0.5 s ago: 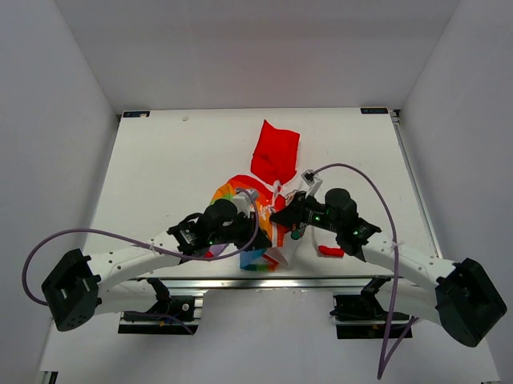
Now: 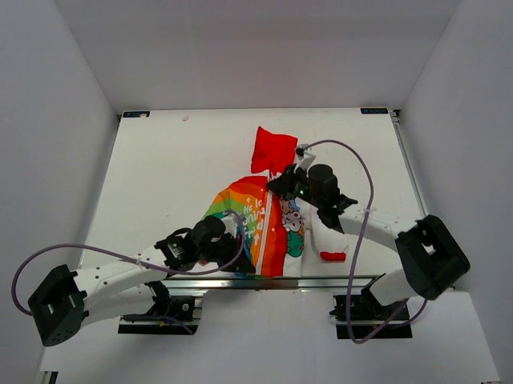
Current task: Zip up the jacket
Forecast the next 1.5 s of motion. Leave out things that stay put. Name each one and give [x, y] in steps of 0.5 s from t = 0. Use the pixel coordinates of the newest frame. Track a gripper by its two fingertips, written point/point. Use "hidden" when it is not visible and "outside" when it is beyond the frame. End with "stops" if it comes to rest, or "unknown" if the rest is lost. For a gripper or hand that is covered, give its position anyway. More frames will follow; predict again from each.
zipper slider: [268, 186] [265, 175] [265, 169] [267, 175]
robot's left gripper: [255, 271]/[255, 271] [253, 261]/[253, 261] [240, 265]/[263, 266] [194, 203]/[219, 194]
robot's right gripper: [267, 183]/[267, 183] [260, 165]/[260, 165] [264, 154]/[278, 152] [297, 165]/[318, 166]

